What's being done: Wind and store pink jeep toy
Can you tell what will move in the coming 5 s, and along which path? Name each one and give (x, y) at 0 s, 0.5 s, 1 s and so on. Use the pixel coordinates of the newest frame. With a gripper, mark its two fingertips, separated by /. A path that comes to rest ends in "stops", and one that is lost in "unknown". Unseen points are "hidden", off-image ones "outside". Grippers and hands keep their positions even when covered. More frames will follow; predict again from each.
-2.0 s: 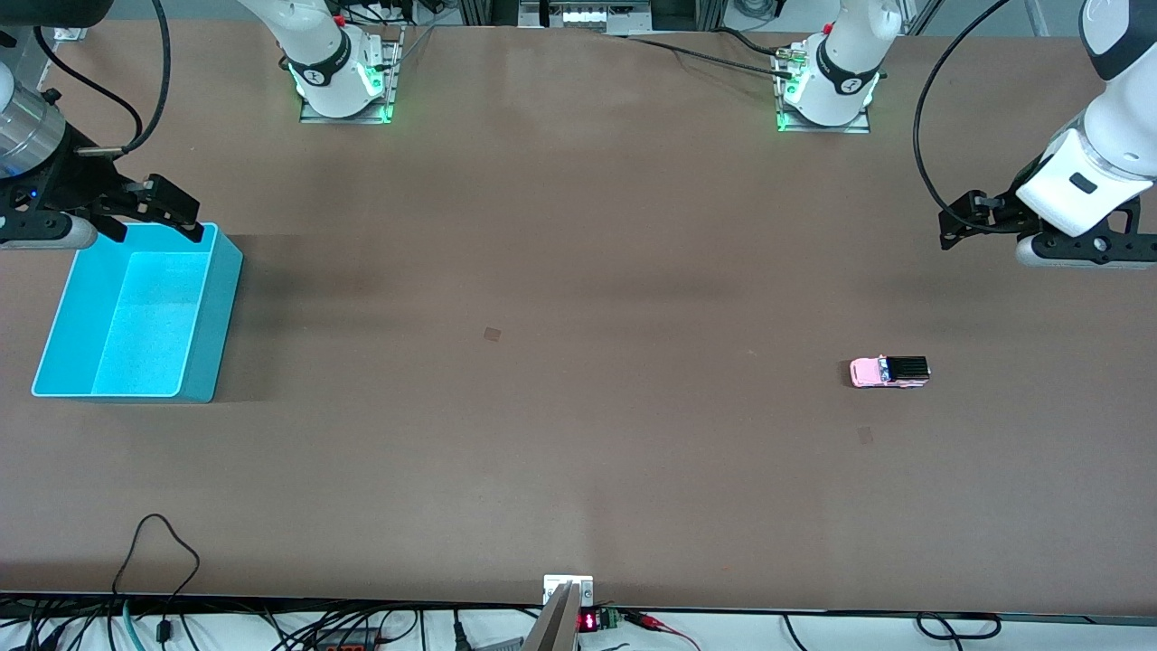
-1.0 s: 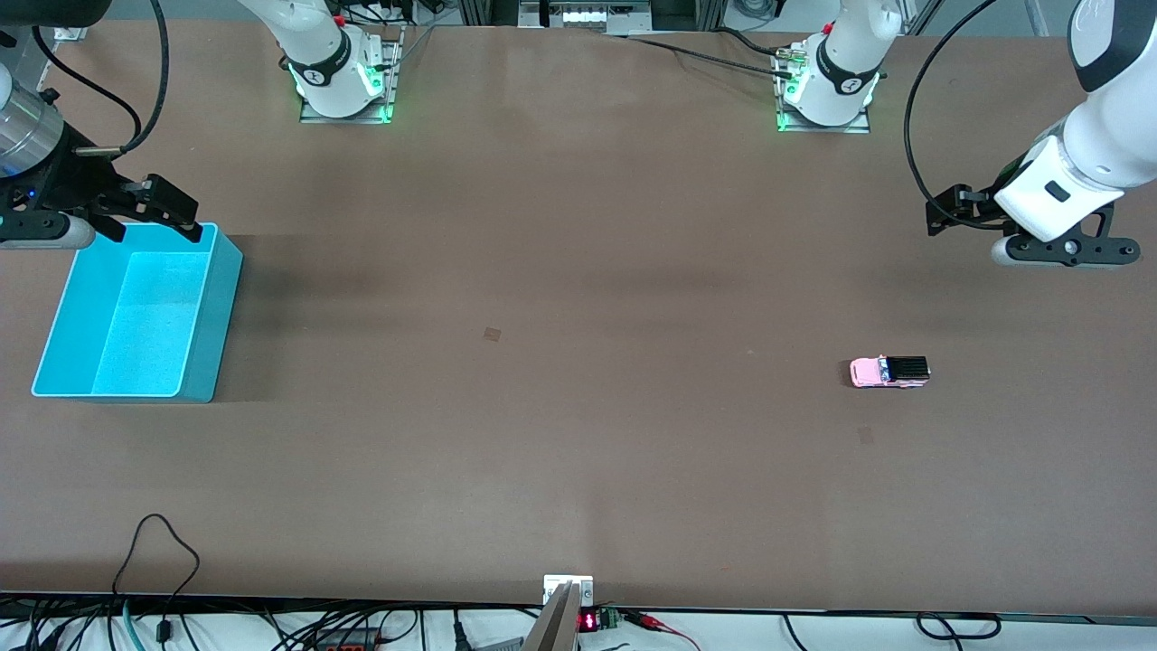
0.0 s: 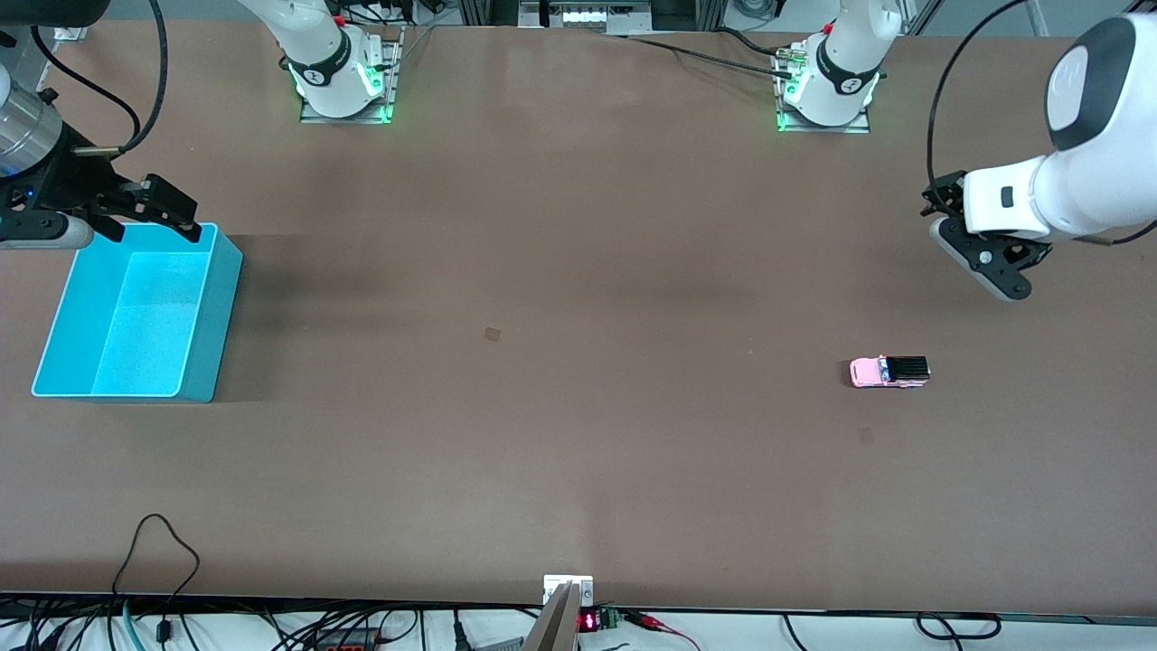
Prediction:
pink toy jeep: (890, 371) (890, 371) (890, 371) (890, 371) (890, 371) (891, 371) (893, 372) (943, 370) (987, 369) stops
robot's left gripper: (929, 211)/(976, 253) (925, 260)/(956, 308) (908, 316)/(928, 363) (897, 338)/(913, 384) (896, 350)/(908, 394) (896, 361)/(902, 384) (898, 360)/(903, 384) (956, 359)/(961, 383) (997, 356)/(1004, 380) (1005, 356)/(1011, 380) (995, 345)/(1002, 379)

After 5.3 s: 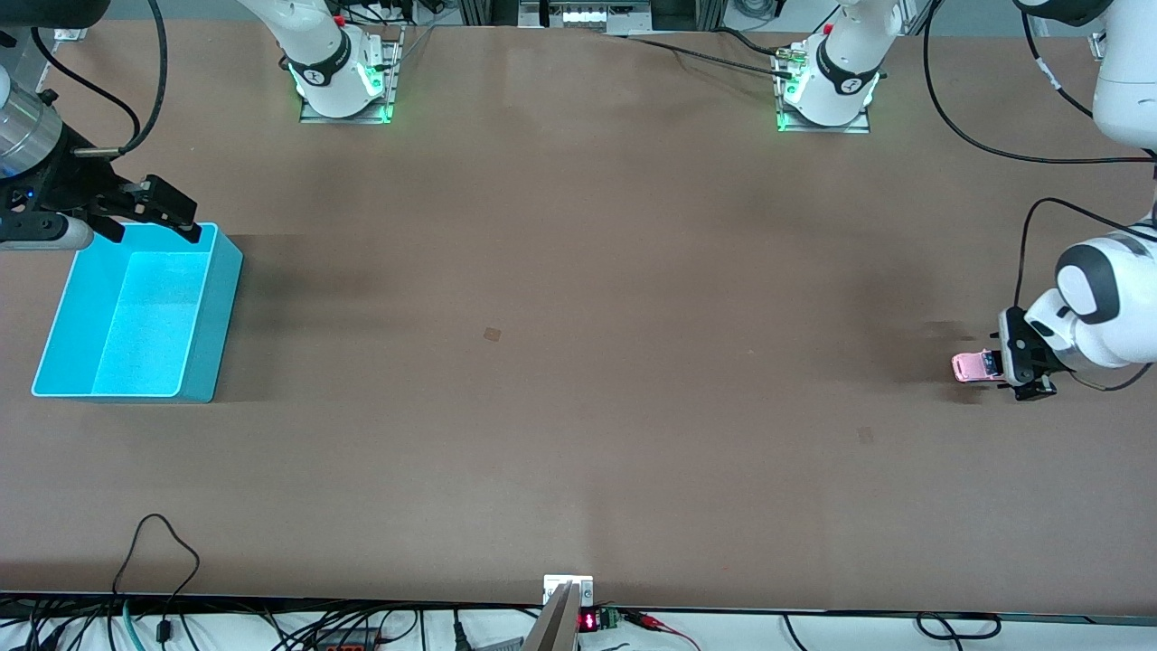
pink toy jeep: (992, 365) (946, 367) (899, 369) (853, 371) (758, 373) (660, 375) (566, 376) (486, 376) (427, 376) (400, 376) (394, 376)
robot's left gripper: (996, 338)/(1003, 384) (987, 336)/(993, 386) (974, 321)/(991, 372) (954, 300)/(986, 347) (935, 277)/(985, 314) (946, 274)/(1015, 289) (957, 247)/(1029, 255) (951, 238)/(1022, 246) stops
robot's right gripper: (124, 236)/(194, 236) (124, 236)/(194, 236) (124, 236)/(194, 236) (124, 236)/(194, 236) (124, 236)/(194, 236) (124, 236)/(194, 236) (126, 237)/(196, 237) (128, 238)/(198, 238) (163, 257)/(229, 247) (239, 297)/(287, 259) (304, 369)/(326, 317)

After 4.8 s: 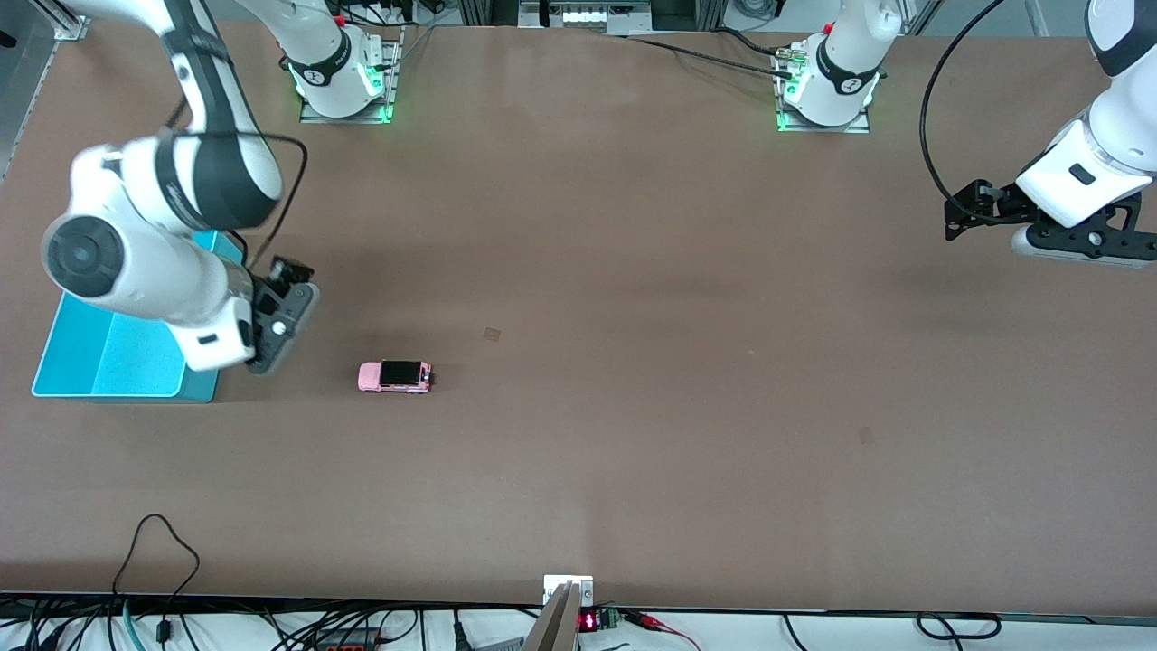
pink toy jeep: (394, 376) (394, 376) (394, 376) (394, 377) (391, 380) (336, 370) (236, 342) (157, 314) (142, 299) (158, 291) (169, 286)
robot's right gripper: (278, 343)/(309, 293) (354, 392)/(372, 341) (383, 405)/(398, 358) (388, 403)/(403, 357) (392, 396)/(400, 370) (331, 388)/(349, 363) (221, 355)/(250, 339) (129, 326)/(161, 319) (120, 296)/(149, 295) (138, 288)/(166, 288) (156, 292)/(185, 293)

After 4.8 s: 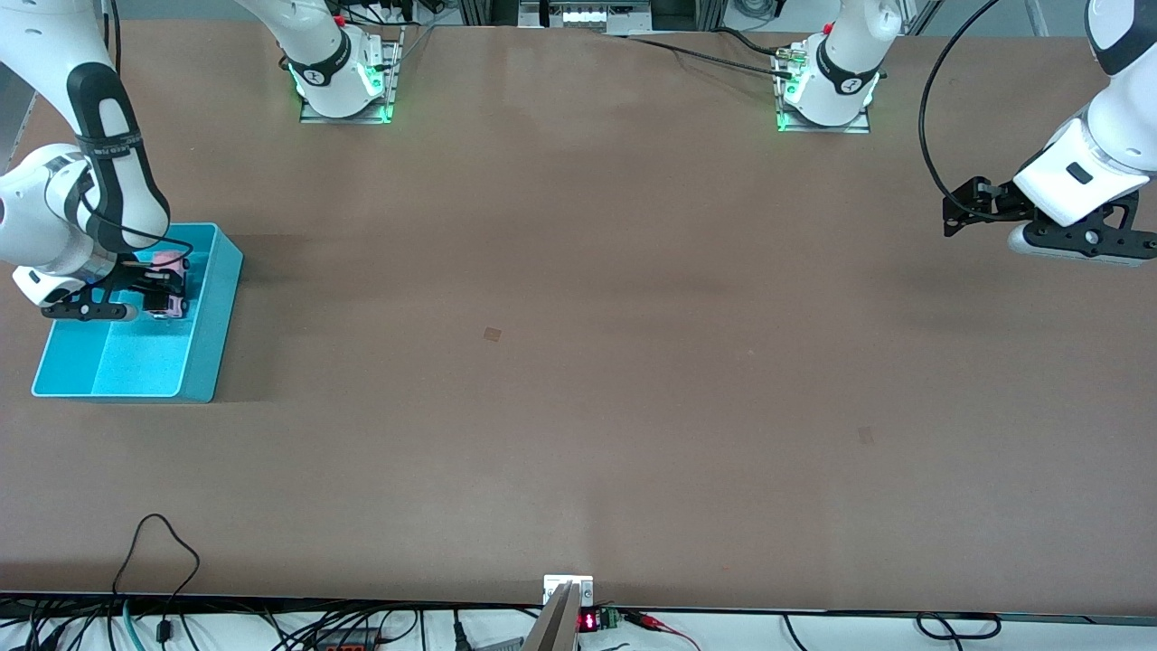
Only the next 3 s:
robot's right gripper: (152, 291)/(178, 292) (135, 302)/(183, 302) (105, 322)/(158, 315) (83, 336)/(142, 322) (89, 322)/(150, 307) (114, 264)/(176, 258) (134, 221)/(202, 222)

